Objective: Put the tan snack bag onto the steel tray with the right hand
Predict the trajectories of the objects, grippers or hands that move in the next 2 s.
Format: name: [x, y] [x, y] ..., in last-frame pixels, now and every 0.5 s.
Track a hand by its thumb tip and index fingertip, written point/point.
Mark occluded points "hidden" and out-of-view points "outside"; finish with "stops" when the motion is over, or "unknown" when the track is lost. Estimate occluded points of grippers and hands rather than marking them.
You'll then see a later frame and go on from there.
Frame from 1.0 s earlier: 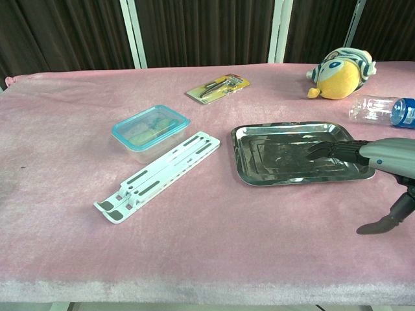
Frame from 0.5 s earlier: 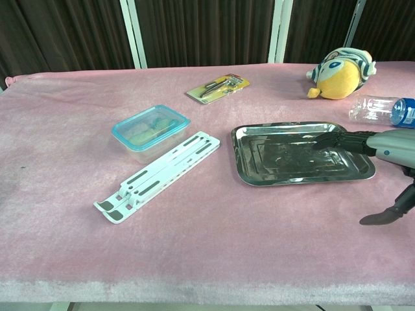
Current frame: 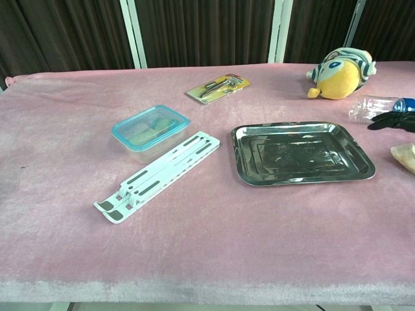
tan snack bag: [410, 159] [410, 159] [410, 159] [412, 149] [374, 122]
right robot hand: [414, 198]/[368, 128] outside outside outside [355, 124]/[360, 88]

